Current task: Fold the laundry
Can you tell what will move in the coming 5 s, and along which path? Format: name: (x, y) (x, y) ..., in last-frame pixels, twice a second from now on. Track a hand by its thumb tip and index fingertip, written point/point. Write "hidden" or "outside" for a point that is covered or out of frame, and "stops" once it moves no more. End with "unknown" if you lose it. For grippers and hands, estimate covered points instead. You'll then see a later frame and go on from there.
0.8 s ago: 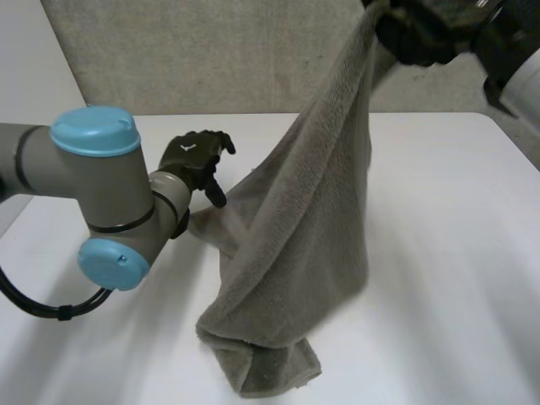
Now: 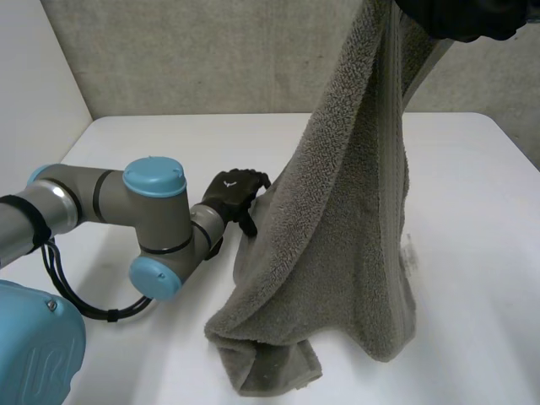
gray terry towel: (332, 225) (327, 215) (318, 218) (307, 213) (302, 115) (294, 187) (298, 255) (298, 254) (296, 240) (292, 237) (289, 238)
left black robot hand: (252, 234)/(268, 186) (226, 186)/(238, 158) (187, 183)/(195, 167) (155, 162)/(164, 144) (137, 55)/(140, 36) (154, 207)/(160, 189) (159, 259)/(170, 239) (159, 236)/(173, 194) (159, 204)/(177, 135) (162, 222)/(175, 146) (165, 247)/(172, 168)
right black robot hand: (412, 15)/(400, 2) (422, 22)/(413, 7) (427, 95)/(415, 78) (424, 150)/(410, 130) (431, 73)/(418, 48) (422, 203)/(408, 183) (431, 250)/(416, 234) (434, 240)/(416, 203) (434, 223)/(413, 161) (450, 236)/(435, 192) (441, 253)/(432, 234)

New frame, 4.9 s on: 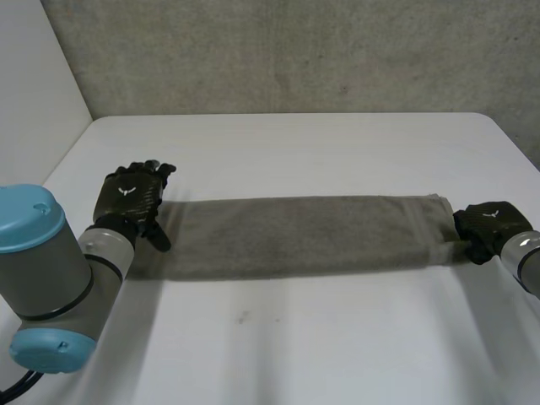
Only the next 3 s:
gray terry towel: (289, 237) (289, 242) (289, 247) (292, 247) (296, 246) (277, 250) (262, 252)
left black robot hand: (165, 247)/(173, 169) (162, 244)/(169, 165) (158, 241)/(165, 160) (164, 245)/(173, 164) (170, 248)/(181, 166) (202, 251)/(211, 172) (227, 253)/(235, 177)
right black robot hand: (467, 251)/(458, 231) (336, 262)/(327, 246) (206, 272)/(196, 260) (289, 260)/(274, 235) (391, 242)/(380, 216) (343, 251)/(326, 201) (305, 257)/(283, 189)

